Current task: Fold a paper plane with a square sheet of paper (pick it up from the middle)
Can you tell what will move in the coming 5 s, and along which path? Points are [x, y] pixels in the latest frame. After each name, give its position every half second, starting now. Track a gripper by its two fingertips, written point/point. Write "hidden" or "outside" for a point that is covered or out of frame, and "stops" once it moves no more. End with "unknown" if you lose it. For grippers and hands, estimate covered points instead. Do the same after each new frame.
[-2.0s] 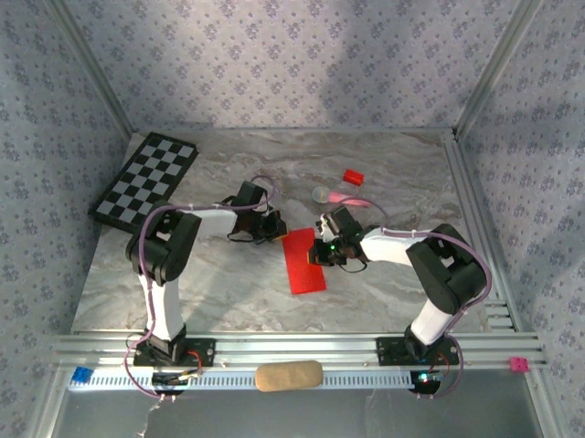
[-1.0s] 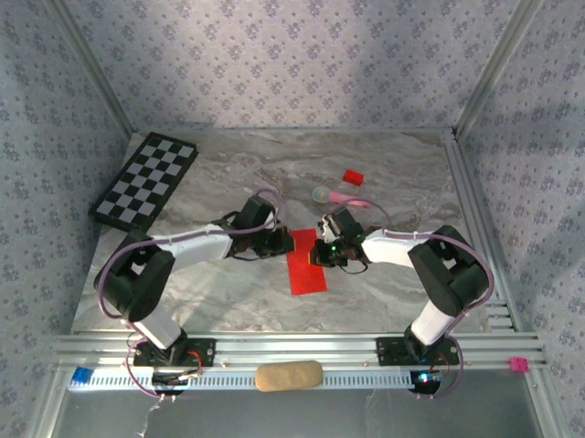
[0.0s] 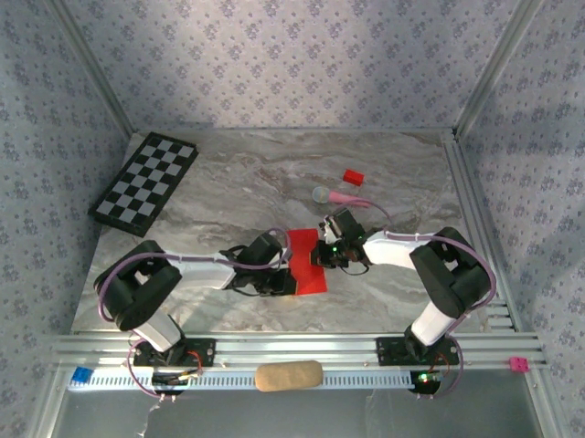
robot's left gripper: [294, 292]/[296, 292] [286, 291]/[288, 291] [287, 241]/[289, 241] [295, 236]/[296, 236] [292, 238]/[293, 238] [292, 238]/[294, 238] [292, 238]/[293, 237] [294, 237]/[295, 236] [297, 230]/[300, 229] [279, 217]/[291, 216] [289, 244]/[299, 252]
robot's right gripper: [313, 261]/[313, 261] [313, 262]/[313, 262] [333, 231]/[342, 234] [331, 267]/[340, 270] [322, 278]/[333, 282] [319, 279]/[329, 284] [313, 273]/[321, 277] [311, 264]/[319, 269] [314, 263]/[317, 265] [314, 256]/[314, 256] [312, 251]/[314, 253]

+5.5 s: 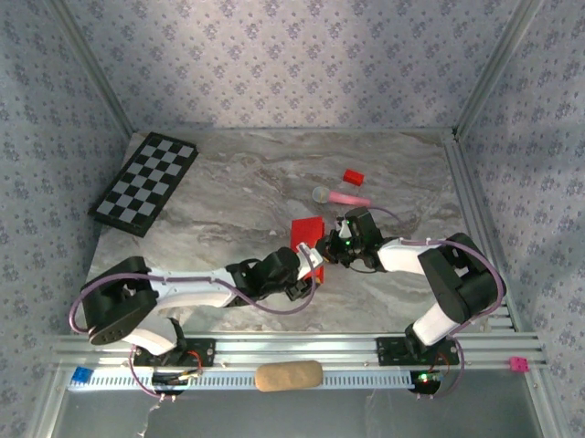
robot's left gripper: [306, 264]/[316, 279] [310, 264]/[320, 279] [310, 266]/[320, 281] [312, 268]/[318, 278] [316, 270]/[318, 273] [315, 268]/[316, 269] [313, 255]/[313, 256] [314, 260]/[315, 261] [314, 261]/[315, 261] [310, 260]/[310, 260] [306, 260]/[307, 260]
robot's right gripper: [313, 250]/[314, 251] [314, 249]/[314, 250] [314, 248]/[315, 249] [315, 249]/[316, 250] [316, 249]/[317, 250] [318, 247]/[322, 251] [338, 243]/[345, 249] [333, 265]/[334, 265] [321, 265]/[322, 265] [326, 269]/[326, 269] [328, 269]/[328, 269]

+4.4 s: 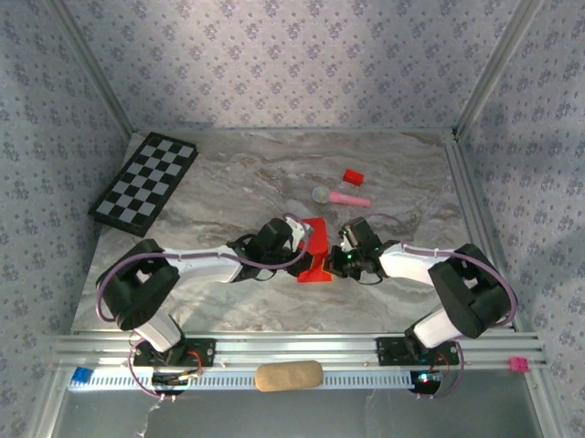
red paper sheet: [313, 250] [314, 252] [315, 252] [316, 251] [317, 251] [317, 251] [319, 252] [321, 253] stops

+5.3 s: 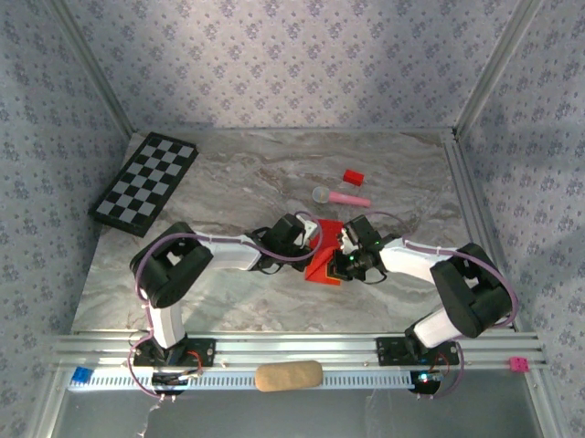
robot's right gripper: [328, 275]/[329, 275] [329, 274]/[332, 274] [326, 254]/[327, 254] [322, 250]/[322, 250] [328, 257]/[328, 257] [332, 247]/[333, 247] [338, 251]/[338, 251] [346, 247]/[346, 247] [328, 250]/[328, 250] [330, 255]/[330, 255] [333, 256]/[333, 256]

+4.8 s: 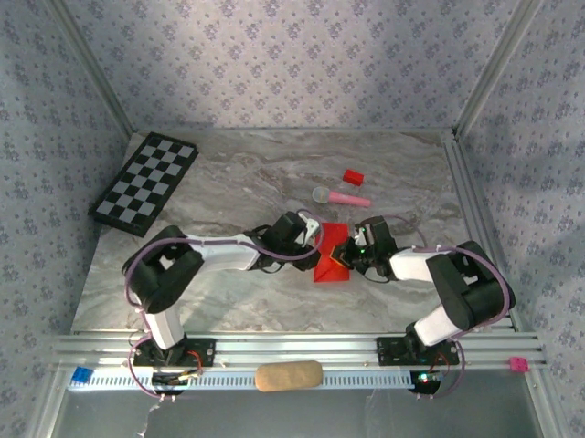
robot's left gripper: [310, 254]/[318, 258] [329, 260]/[330, 260] [331, 274]/[332, 274] [327, 278]/[328, 279] [326, 282]/[326, 282] [324, 284]/[325, 284] [318, 291]/[320, 291] [328, 270]/[330, 270] [324, 277]/[325, 277] stops

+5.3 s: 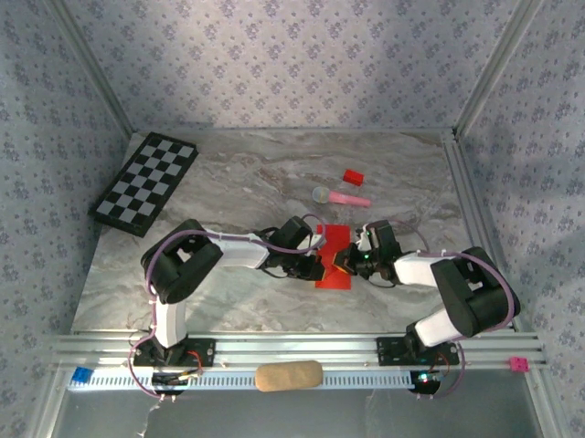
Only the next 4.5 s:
robot's left gripper: [322, 278]/[322, 278] [322, 279]/[322, 279] [321, 281]/[322, 281] [321, 281]/[322, 281] [330, 268]/[331, 268] [332, 270]/[333, 270] [331, 272]/[331, 272] [326, 275]/[327, 275] [324, 275]/[328, 276] [321, 264]/[322, 265]
robot's right gripper: [334, 262]/[334, 262] [347, 253]/[347, 254] [342, 250]/[343, 250] [335, 262]/[335, 263] [336, 260]/[336, 260] [336, 260]/[336, 260] [335, 260]/[336, 260] [335, 260]/[335, 260] [335, 259]/[336, 259] [336, 252]/[338, 254]

